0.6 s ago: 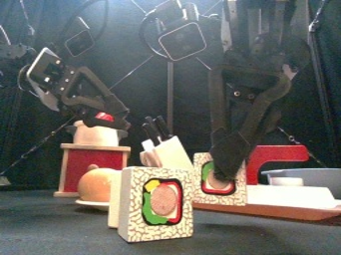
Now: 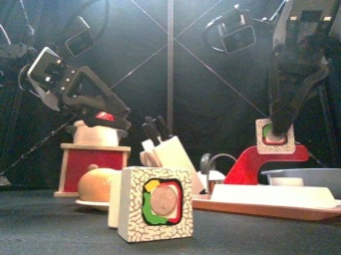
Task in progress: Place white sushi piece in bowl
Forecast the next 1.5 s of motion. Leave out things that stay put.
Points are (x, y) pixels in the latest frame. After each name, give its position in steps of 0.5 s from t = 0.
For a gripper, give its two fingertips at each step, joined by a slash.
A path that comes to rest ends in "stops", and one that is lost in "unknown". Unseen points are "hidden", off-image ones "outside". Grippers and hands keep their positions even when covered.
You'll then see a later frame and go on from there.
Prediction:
white sushi piece: (275, 136) (295, 137) (306, 142) (314, 159)
red and white toy iron: (272, 181) (266, 179) stops
brown wooden tray: (264, 209) (258, 206) stops
right gripper: (278, 135)/(274, 133) (298, 135)/(294, 133) (306, 138)/(307, 136) (312, 153)/(320, 152)

